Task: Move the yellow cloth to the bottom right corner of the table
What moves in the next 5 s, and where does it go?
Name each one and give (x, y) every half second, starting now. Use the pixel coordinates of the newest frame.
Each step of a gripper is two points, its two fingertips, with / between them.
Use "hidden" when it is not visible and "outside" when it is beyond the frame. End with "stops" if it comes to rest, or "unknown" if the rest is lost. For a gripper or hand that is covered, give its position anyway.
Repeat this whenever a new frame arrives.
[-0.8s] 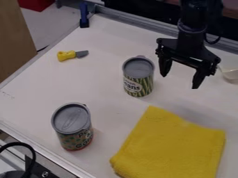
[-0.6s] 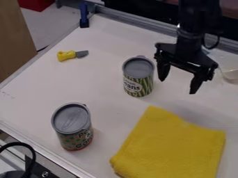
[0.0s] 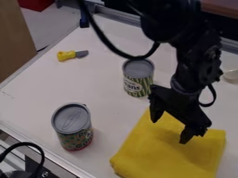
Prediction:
yellow cloth: (173, 149) (173, 149) (173, 149) (174, 149) (179, 148) (187, 144) (190, 143) (174, 148) (158, 152) (155, 151) (156, 149)
black robot gripper: (154, 123)/(182, 144) (162, 150)/(177, 158) (169, 161)/(174, 164) (169, 163)/(175, 166) (178, 161)/(184, 162) (189, 152)/(195, 152) (192, 149)/(197, 146) (176, 155)/(181, 153) (161, 159)/(165, 156) (159, 158)/(163, 154) (161, 155)/(164, 150)

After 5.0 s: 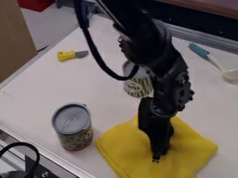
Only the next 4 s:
yellow cloth: (156, 149) (159, 146) (160, 145) (160, 145) stops
black robot gripper: (161, 155)/(164, 150) (164, 150)/(167, 146) (166, 148)/(168, 143) (167, 147)/(173, 136) (167, 146)/(177, 130) (168, 145)/(181, 123) (167, 135)/(190, 121) (164, 119)/(196, 118) (158, 103)/(189, 110)

